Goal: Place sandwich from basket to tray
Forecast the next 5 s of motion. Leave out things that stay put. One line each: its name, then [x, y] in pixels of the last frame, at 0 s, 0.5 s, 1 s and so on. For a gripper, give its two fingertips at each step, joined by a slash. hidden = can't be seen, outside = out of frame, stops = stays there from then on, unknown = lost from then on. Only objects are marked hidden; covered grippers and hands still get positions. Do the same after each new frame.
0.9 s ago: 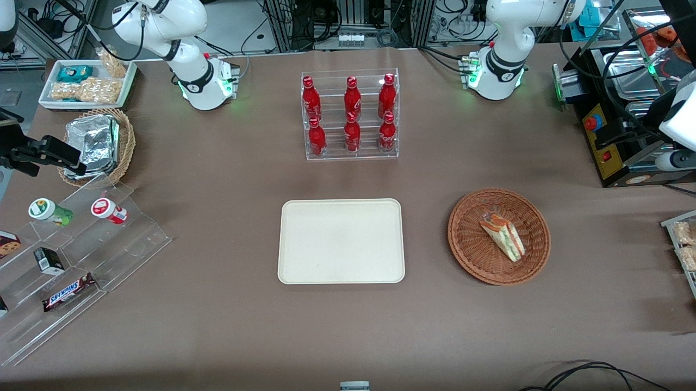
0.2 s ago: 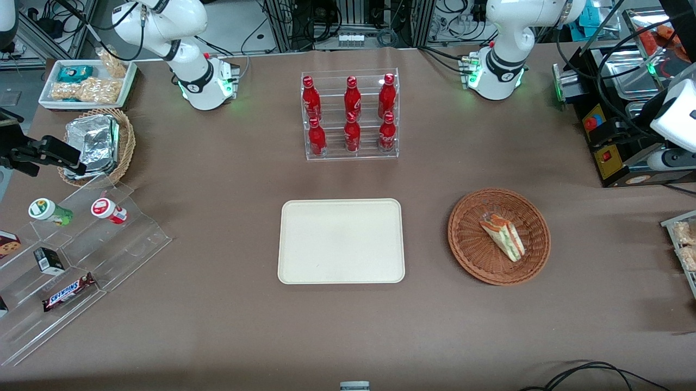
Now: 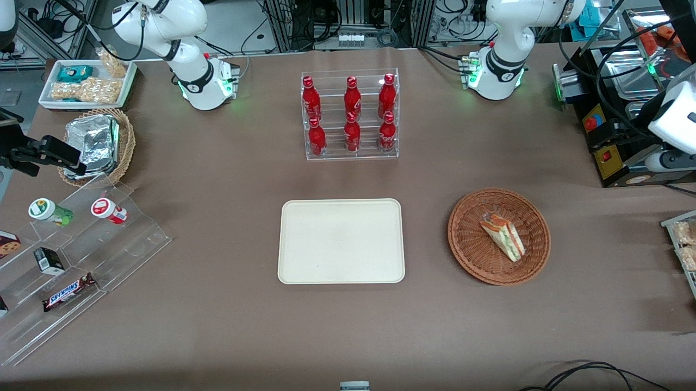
wrapped triangular sandwich: [503, 237] [503, 237] [503, 237] [503, 237] [503, 237] [489, 239] hidden [357, 241] [353, 244] stops
gripper: [591, 149]/[638, 145] [549, 191]/[587, 186] [519, 224]/[545, 207] [499, 237]/[516, 213] [497, 238]/[508, 223] [505, 232]/[509, 229] [429, 233]/[435, 232] [365, 229]/[369, 228] [350, 233]/[354, 232] [340, 236]/[354, 234] [344, 223]/[378, 217]

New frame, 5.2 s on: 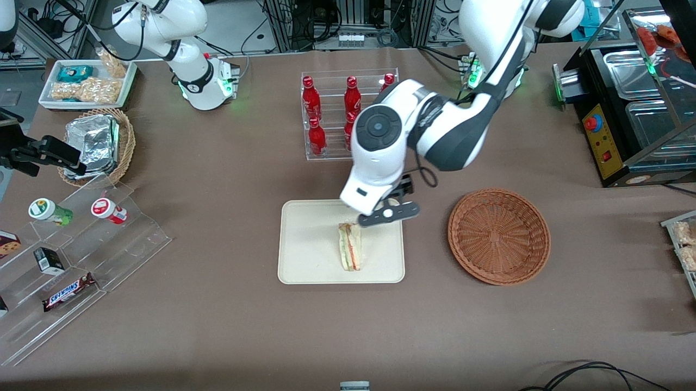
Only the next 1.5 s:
gripper: [361, 207]/[396, 199] [440, 203]/[476, 193] [535, 159]/[577, 156] [612, 145]/[658, 141]

